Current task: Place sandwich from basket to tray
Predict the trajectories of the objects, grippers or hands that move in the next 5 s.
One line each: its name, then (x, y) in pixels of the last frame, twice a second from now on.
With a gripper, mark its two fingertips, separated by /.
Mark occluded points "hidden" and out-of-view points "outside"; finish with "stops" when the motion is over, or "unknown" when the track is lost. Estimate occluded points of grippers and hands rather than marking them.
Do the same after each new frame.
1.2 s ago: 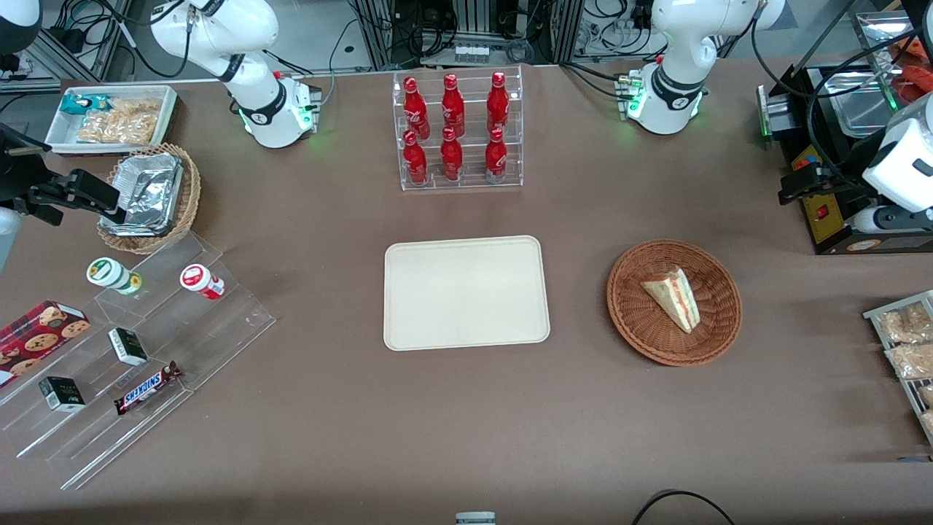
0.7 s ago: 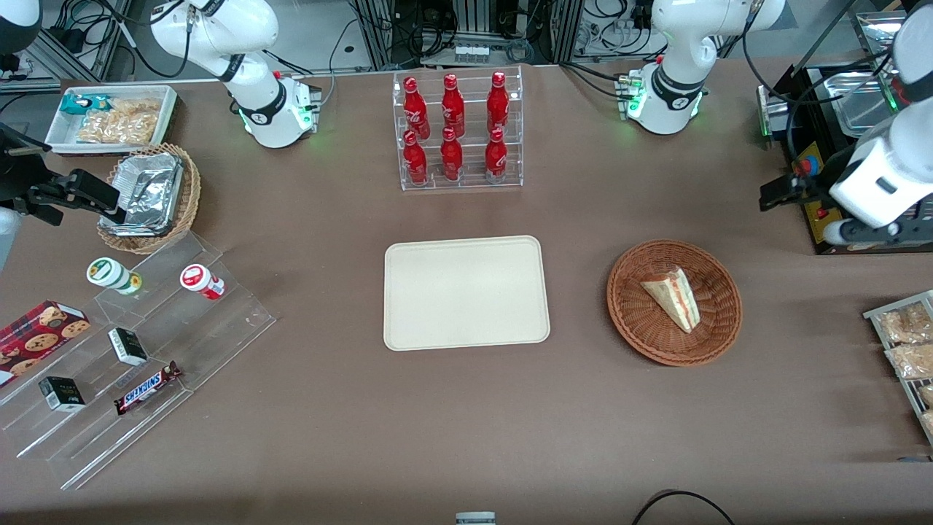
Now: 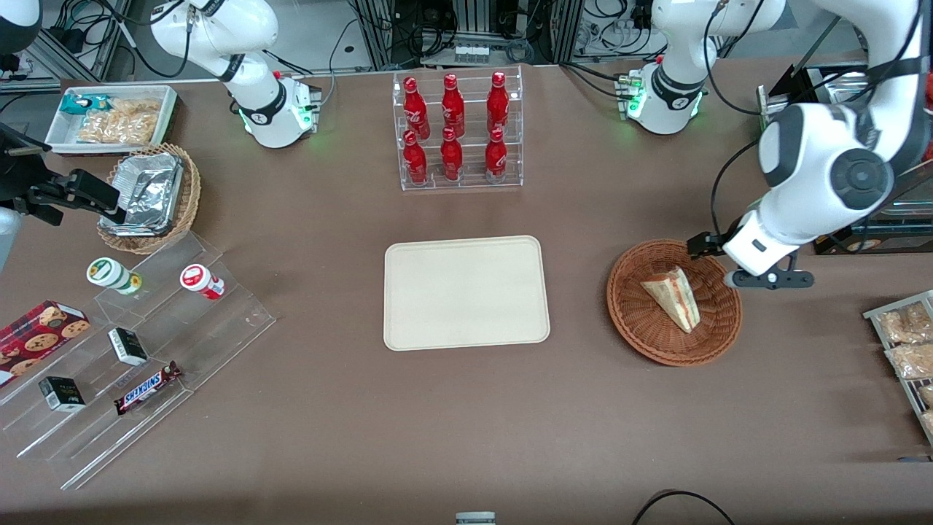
wrapped triangular sandwich: (672, 298) (672, 298) (672, 298) (672, 298) (649, 298) (624, 298) (569, 297) (507, 294) (472, 288) stops
gripper: (694, 256)/(739, 256) (668, 273)/(706, 258) (661, 290)/(691, 267) (657, 298)/(682, 276) (665, 283)/(675, 275) (629, 276)/(640, 272) (556, 276)/(563, 274) (503, 277)/(509, 276) (464, 270)/(470, 269) (459, 274)/(470, 272) (445, 273)/(483, 265)

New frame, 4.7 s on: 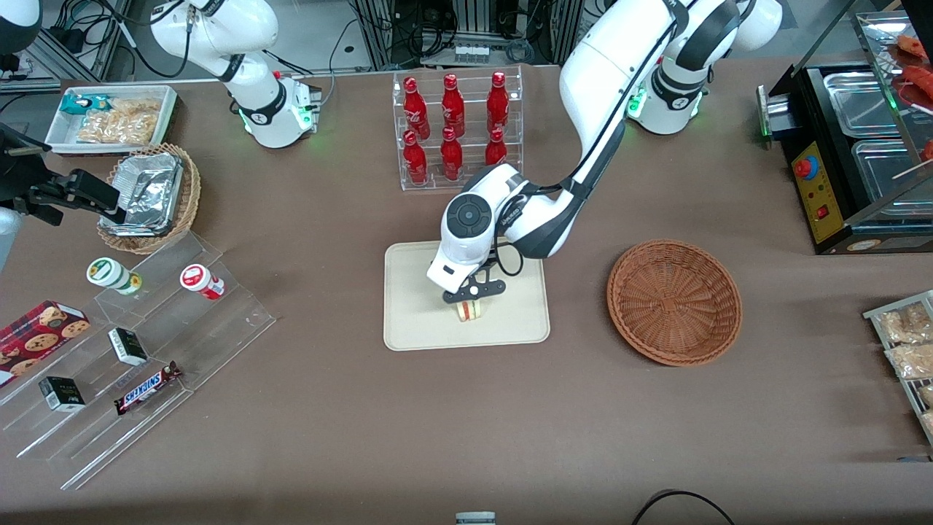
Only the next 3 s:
gripper: (454, 275)/(474, 271) (451, 268)/(491, 259) (504, 268)/(547, 256) (579, 276)/(624, 264) (636, 263)/(685, 254) (687, 233)/(739, 229) (738, 203)/(795, 204)

